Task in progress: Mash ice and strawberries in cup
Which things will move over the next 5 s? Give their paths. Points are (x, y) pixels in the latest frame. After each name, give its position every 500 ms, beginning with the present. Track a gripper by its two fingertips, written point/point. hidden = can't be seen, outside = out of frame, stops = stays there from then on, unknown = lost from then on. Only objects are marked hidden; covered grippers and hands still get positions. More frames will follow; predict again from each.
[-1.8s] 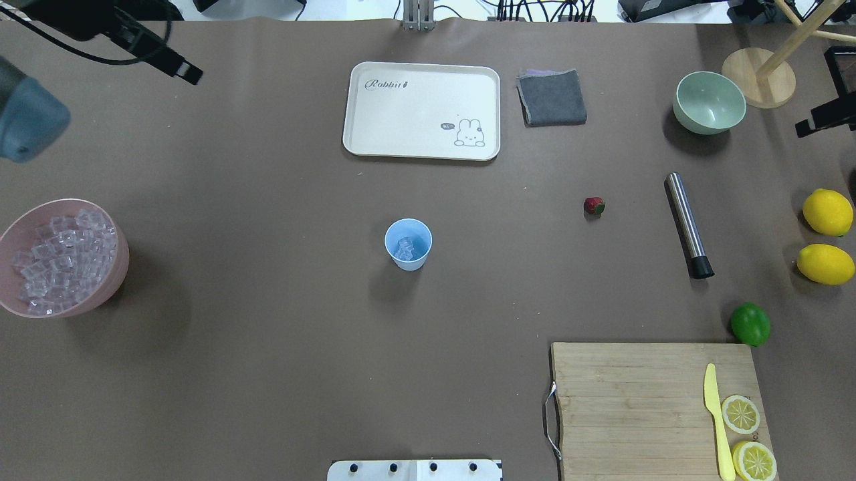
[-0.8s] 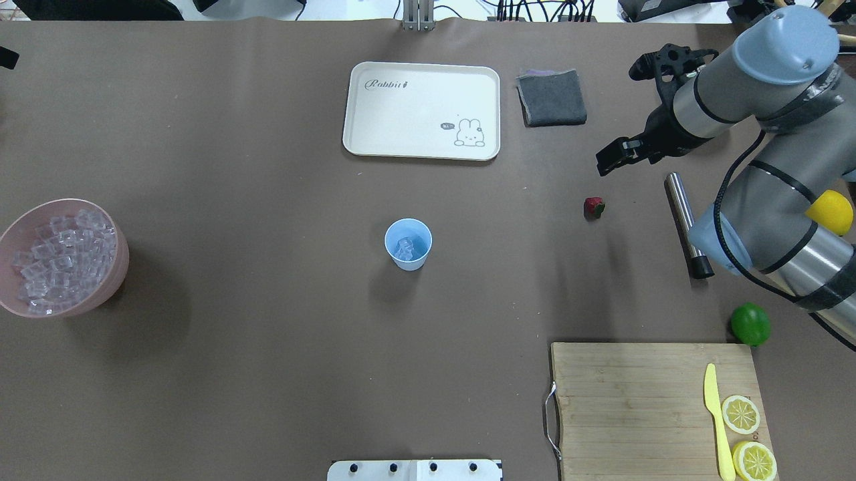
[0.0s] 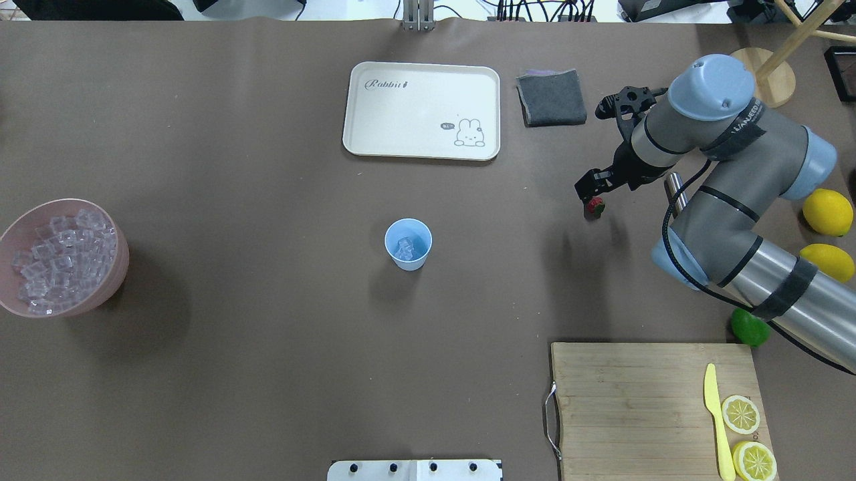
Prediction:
red strawberry: (594, 206) (594, 206) (594, 206) (594, 202) (583, 178) (572, 152) (555, 130) (505, 152) (456, 176) (437, 195) (422, 213)
robot's left gripper: outside outside outside outside outside outside outside/(2, 111) outside/(13, 114) outside/(14, 113) outside/(8, 119) outside/(1, 130)
robot's right gripper: (584, 199)/(627, 187) (574, 202)/(616, 187) (574, 210)/(614, 194) (572, 208)/(605, 194) (587, 204)/(600, 198) (585, 153)/(600, 148) (542, 128)/(558, 123) (487, 141)/(503, 135) (440, 173)/(456, 165) (411, 207)/(426, 198) (396, 218)/(411, 209)

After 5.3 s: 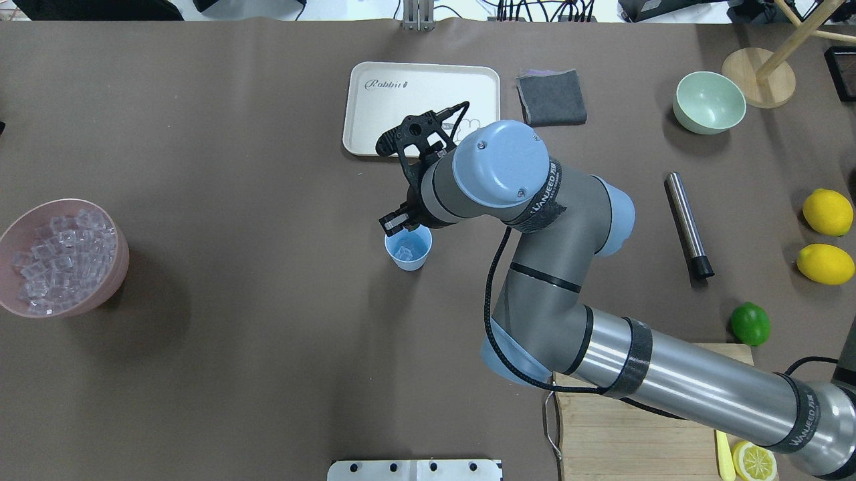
red strawberry: (412, 224) (413, 229) (417, 244) stops
robot's left gripper: outside/(1, 130) outside outside outside/(1, 131) outside/(24, 95) (20, 47)/(49, 76) (21, 33)/(53, 63) (20, 24)/(53, 55) (19, 19)/(53, 52) (22, 11)/(58, 45) (26, 12)/(62, 45)
robot's right gripper: (397, 220)/(412, 211) (399, 222)/(415, 212) (390, 222)/(429, 200) (431, 191)/(476, 168) (532, 150)/(577, 137) (615, 140)/(664, 133) (645, 156)/(694, 148) (662, 173)/(708, 163) (665, 179)/(709, 170) (659, 177)/(704, 173) (655, 182)/(690, 180)

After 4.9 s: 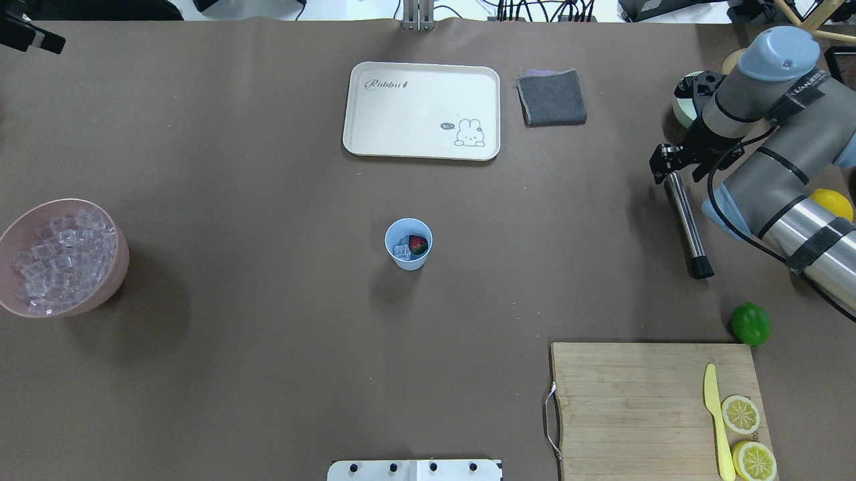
steel muddler with black tip: (687, 226) (687, 226) (686, 225) (676, 204) (664, 168) (648, 106) (590, 84) (531, 78) (478, 84) (437, 108) (424, 141)
robot's left gripper: (25, 11)/(61, 45) (29, 14)/(65, 47) (27, 15)/(63, 49) (28, 14)/(64, 49) (25, 25)/(61, 57) (14, 59)/(50, 85) outside/(28, 103) outside outside stops
robot's right gripper: (656, 180)/(695, 178) (652, 185)/(687, 183) (656, 188)/(680, 186) (653, 177)/(666, 176) (648, 125)/(662, 124) (633, 53)/(649, 52) (587, 19)/(604, 18) (524, 24)/(540, 23) (476, 21)/(494, 20) (435, 57)/(454, 56) (421, 94)/(440, 92)

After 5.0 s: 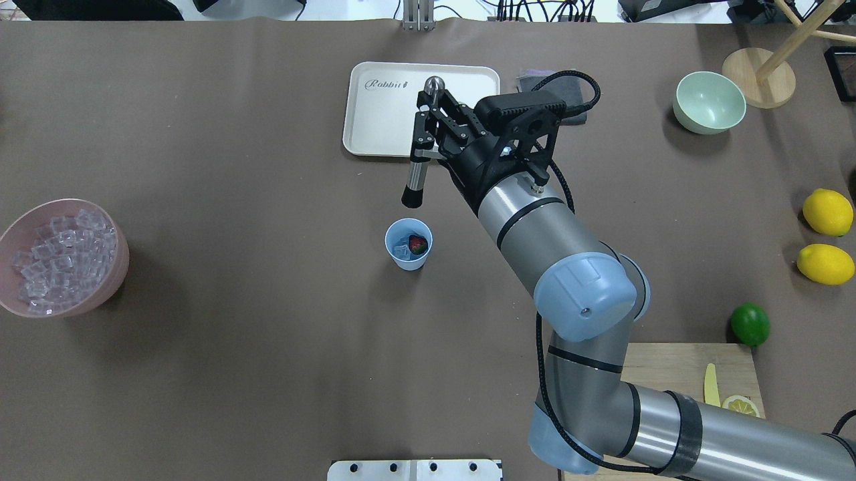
steel muddler with black tip: (423, 143) (427, 158) (422, 171) (413, 191) (411, 193) (409, 193) (408, 197) (408, 204) (405, 195) (402, 186) (404, 188)
robot's right gripper: (421, 96)/(440, 94) (423, 117)/(442, 114) (416, 130)/(435, 127) (406, 154)/(425, 151) (401, 159)/(420, 155) (398, 158)/(417, 154) (395, 157)/(413, 153) (395, 167)/(413, 163) (387, 173)/(405, 169) (386, 149)/(406, 144) (390, 150)/(409, 145)

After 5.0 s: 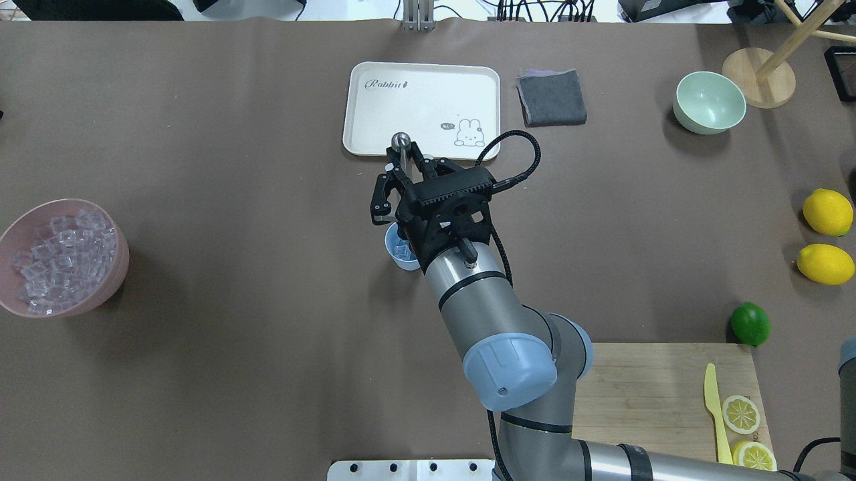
steel muddler with black tip: (404, 188) (404, 202) (405, 208) (405, 182) (425, 140) (476, 103) (560, 99) (645, 95) (677, 146) (699, 197) (694, 226)
robot's left gripper: outside outside outside outside/(0, 114) outside/(1, 111) outside/(6, 101) outside/(10, 88) outside/(13, 73) outside/(10, 67) outside/(7, 62) outside/(3, 59)
robot's right gripper: (390, 151)/(409, 146) (389, 166)/(407, 161) (392, 172)/(409, 167) (392, 145)/(411, 140) (414, 97)/(432, 92) (476, 43)/(492, 41) (572, 31)/(586, 33) (648, 44)/(659, 48) (680, 101)/(691, 104) (699, 155)/(710, 157) (680, 181)/(691, 182)

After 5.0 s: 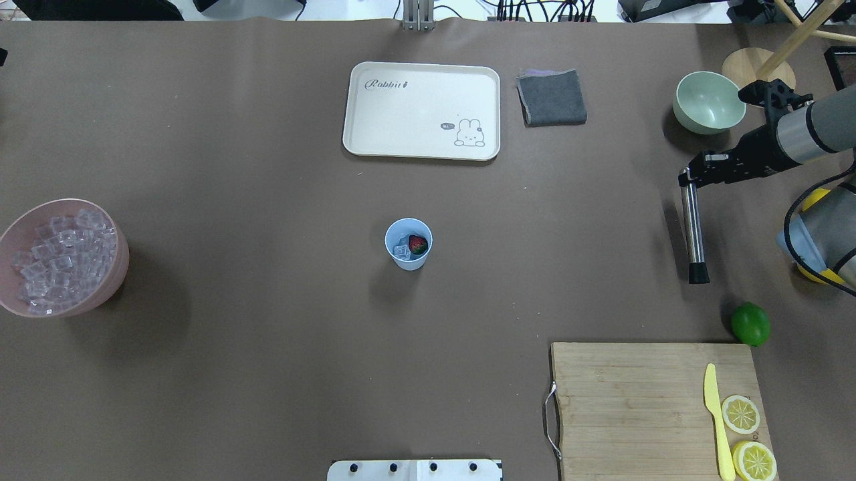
robot's left gripper: outside/(3, 59) outside/(2, 56) outside/(1, 56) outside outside outside outside outside outside outside outside
robot's right gripper: (680, 181)/(690, 183) (677, 182)/(689, 182) (677, 182)/(690, 183) (679, 176)/(707, 178) (723, 136)/(760, 144) (804, 98)/(842, 103) outside outside outside outside outside

